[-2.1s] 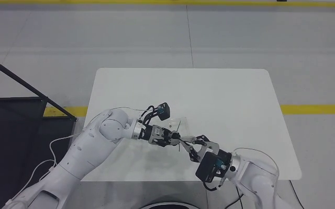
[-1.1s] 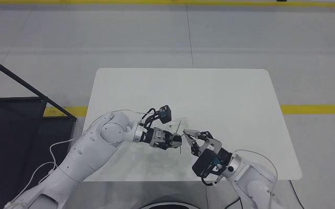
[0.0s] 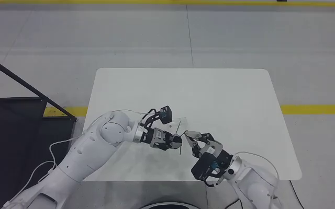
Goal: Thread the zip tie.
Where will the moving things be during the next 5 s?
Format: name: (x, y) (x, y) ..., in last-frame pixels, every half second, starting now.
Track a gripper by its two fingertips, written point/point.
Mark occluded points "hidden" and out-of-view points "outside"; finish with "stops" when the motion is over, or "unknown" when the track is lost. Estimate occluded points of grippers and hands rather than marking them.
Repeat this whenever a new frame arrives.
black zip tie: (186, 135) (183, 140) (181, 144) (182, 144) (185, 145) (183, 145) (181, 143) stops
robot's left gripper: (182, 145)/(182, 145) (182, 142)/(182, 142) (182, 141)/(182, 141) (182, 142)/(182, 142) (180, 141)/(180, 142) (179, 139)/(180, 139) (179, 139)/(180, 139) (179, 139)/(180, 139) (179, 139)/(180, 139) (180, 139)/(180, 139) (181, 141)/(181, 142)
robot's right gripper: (183, 133)/(183, 133) (178, 141)/(178, 141) (174, 148)/(174, 148) (176, 145)/(176, 145) (180, 147)/(180, 146) (180, 147)/(180, 147) (177, 145)/(177, 145) (174, 146)/(174, 146) (175, 143)/(175, 143) (176, 140)/(176, 140) (178, 139)/(178, 138)

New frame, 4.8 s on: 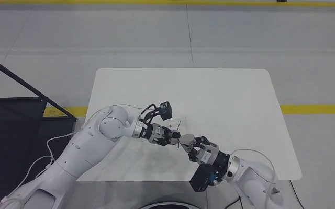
black zip tie: (182, 142) (182, 141) (184, 140) (185, 138) (185, 137) (184, 138) (182, 141) (181, 142) (181, 141) (181, 137) (180, 135)
robot's right gripper: (177, 139)/(177, 139) (178, 138)/(178, 138) (179, 137)/(179, 137) (183, 135)/(183, 134) (184, 133)/(184, 133) (179, 138)/(180, 138) (175, 143)/(175, 143) (173, 147)/(173, 146) (174, 146)/(174, 146) (175, 141)/(175, 141) (175, 155)/(185, 131)

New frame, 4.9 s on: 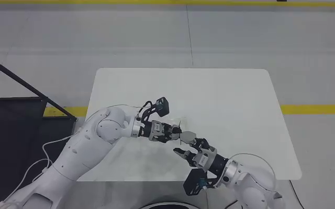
black zip tie: (180, 135) (181, 138) (181, 140) (181, 140) (181, 140) (181, 139) (181, 138) (181, 137) (182, 134) (180, 127) (179, 128)
robot's left gripper: (182, 135)/(182, 136) (183, 138)/(183, 139) (183, 140)/(183, 140) (183, 141)/(183, 141) (184, 141)/(184, 141) (183, 141)/(183, 142) (183, 138)/(183, 138) (184, 137)/(184, 137) (184, 138)/(184, 138) (183, 128)/(183, 128) (183, 127)/(183, 127)
robot's right gripper: (173, 152)/(182, 132) (179, 150)/(185, 135) (177, 145)/(182, 134) (178, 139)/(179, 139) (178, 140)/(178, 140) (178, 140)/(178, 139) (177, 143)/(177, 142) (179, 139)/(179, 139) (181, 138)/(181, 137) (179, 152)/(189, 127) (180, 149)/(188, 128)

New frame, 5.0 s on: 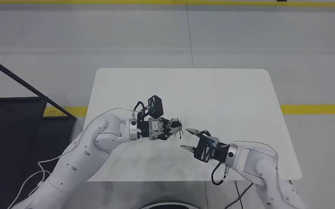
black zip tie: (182, 129) (182, 130) (182, 131) (183, 133) (183, 137) (183, 142) (182, 145) (182, 142) (182, 142) (181, 142) (180, 144)
black zip tie: (179, 128) (179, 129) (179, 130) (174, 138) (173, 145) (173, 150) (173, 153) (174, 147) (174, 146) (174, 143) (175, 137)
robot's left gripper: (183, 127)/(183, 127) (183, 129)/(183, 129) (183, 129)/(183, 129) (177, 119)/(181, 139) (164, 112)/(169, 134) (163, 110)/(164, 132) (169, 115)/(168, 137) (175, 121)/(175, 135) (177, 124)/(178, 133) (179, 129)/(179, 129) (177, 124)/(177, 124)
robot's right gripper: (180, 149)/(188, 128) (179, 142)/(183, 130) (181, 136)/(181, 136) (182, 135)/(182, 135) (183, 137)/(184, 137) (181, 144)/(181, 144) (179, 147)/(179, 147) (178, 144)/(178, 144) (179, 144)/(179, 144) (179, 144)/(179, 144) (177, 146)/(177, 146)

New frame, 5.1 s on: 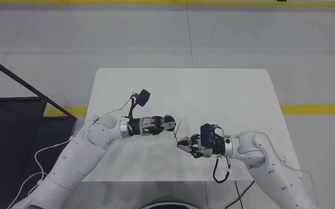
black zip tie: (180, 145) (180, 143) (183, 141) (186, 142) (188, 144) (185, 145) (183, 146) (183, 146) (182, 146) (183, 144) (184, 142)
black zip tie: (175, 136) (175, 133) (175, 130) (183, 130) (185, 132) (182, 135) (178, 139) (178, 140) (178, 138) (175, 133) (172, 129)
robot's left gripper: (176, 123)/(176, 123) (175, 120)/(175, 120) (173, 119)/(173, 119) (174, 120)/(174, 121) (174, 118)/(172, 126) (175, 122)/(172, 128) (180, 127)/(177, 133) (180, 128)/(177, 133) (178, 130)/(178, 130) (174, 125)/(174, 126) (170, 122)/(170, 122)
robot's right gripper: (177, 147)/(177, 146) (177, 147)/(177, 147) (182, 146)/(182, 145) (185, 148)/(185, 147) (185, 149)/(185, 149) (179, 153)/(179, 153) (179, 151)/(179, 150) (180, 149)/(180, 149) (180, 150)/(180, 150) (181, 149)/(181, 148) (185, 148)/(185, 148)

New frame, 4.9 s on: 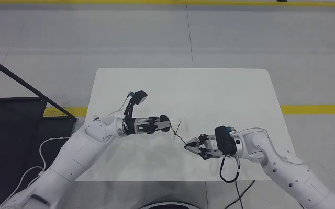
black zip tie: (183, 142) (185, 142) (187, 142) (188, 143) (188, 151) (186, 143) (185, 134) (188, 131) (190, 129) stops
black zip tie: (172, 129) (172, 129) (172, 129) (172, 129) (177, 132) (178, 127) (178, 122) (181, 121) (183, 119) stops
robot's left gripper: (171, 123)/(171, 123) (168, 121)/(168, 121) (168, 121)/(168, 121) (168, 121)/(168, 121) (169, 121)/(168, 123) (157, 109)/(149, 120) (146, 109)/(136, 121) stops
robot's right gripper: (184, 148)/(184, 148) (187, 149)/(187, 149) (191, 149)/(191, 149) (193, 150)/(193, 150) (187, 154)/(187, 154) (181, 148)/(181, 148) (197, 141)/(197, 141) (203, 142)/(203, 142) (202, 133)/(202, 133) (200, 130)/(200, 130) (200, 131)/(200, 129)

